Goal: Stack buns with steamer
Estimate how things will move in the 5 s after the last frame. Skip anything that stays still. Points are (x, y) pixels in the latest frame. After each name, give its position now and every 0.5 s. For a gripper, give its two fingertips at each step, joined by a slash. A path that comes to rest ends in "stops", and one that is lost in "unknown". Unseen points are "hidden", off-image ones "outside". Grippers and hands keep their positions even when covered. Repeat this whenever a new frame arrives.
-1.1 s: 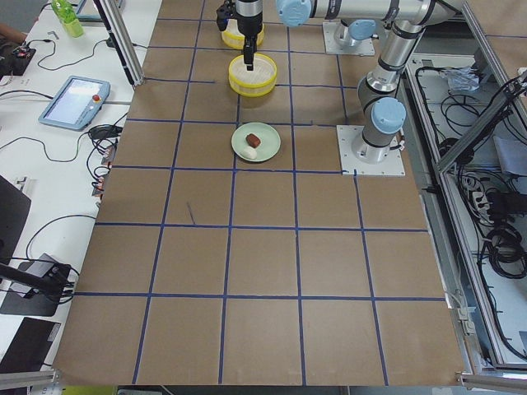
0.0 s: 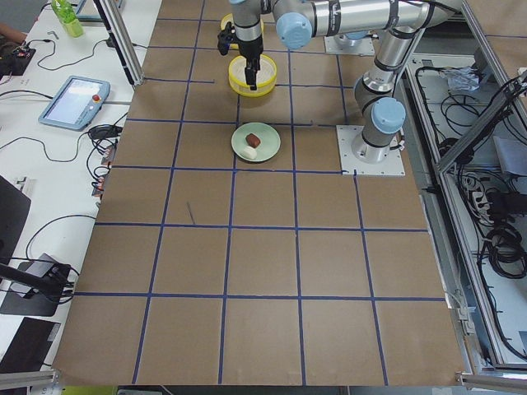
white bun: (249, 153) (249, 153) (249, 153) (248, 151) (240, 140) (236, 116) (238, 77) hidden hidden hidden hidden
yellow steamer tier: (242, 31) (242, 31) (242, 31) (242, 30) (242, 22) (242, 15) (243, 9) (245, 19) (247, 35) (249, 51) (251, 58)
left gripper: (254, 90)/(250, 83) (250, 114)/(249, 107) (247, 138)/(247, 131) (243, 157)/(245, 150) (239, 142)/(239, 137) (237, 117)/(237, 112) (238, 77)/(240, 72) (236, 78)/(238, 73) (233, 95)/(235, 89) (229, 113)/(231, 105) (238, 130)/(240, 123)
right gripper: outside outside outside (240, 19)/(239, 14) (241, 10)/(240, 6) (241, 5)/(240, 2) outside outside outside (247, 37)/(246, 34) (249, 42)/(247, 37)

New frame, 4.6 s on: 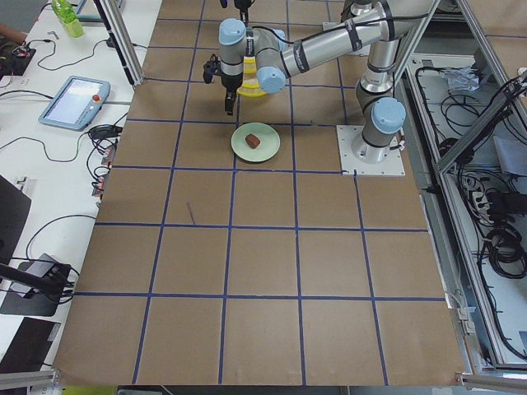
brown bun: (253, 141) (253, 141) (251, 135) (244, 117) (237, 98) (238, 72) (240, 47) (244, 49) (248, 51) stops
left gripper: (229, 115)/(231, 108) (240, 133)/(241, 126) (247, 140)/(248, 133) (244, 120)/(244, 114) (241, 100)/(240, 95) (243, 73)/(243, 69) (245, 47)/(246, 43) (238, 57)/(239, 52) (231, 67)/(233, 61) (239, 68)/(239, 62) (253, 66)/(250, 59)

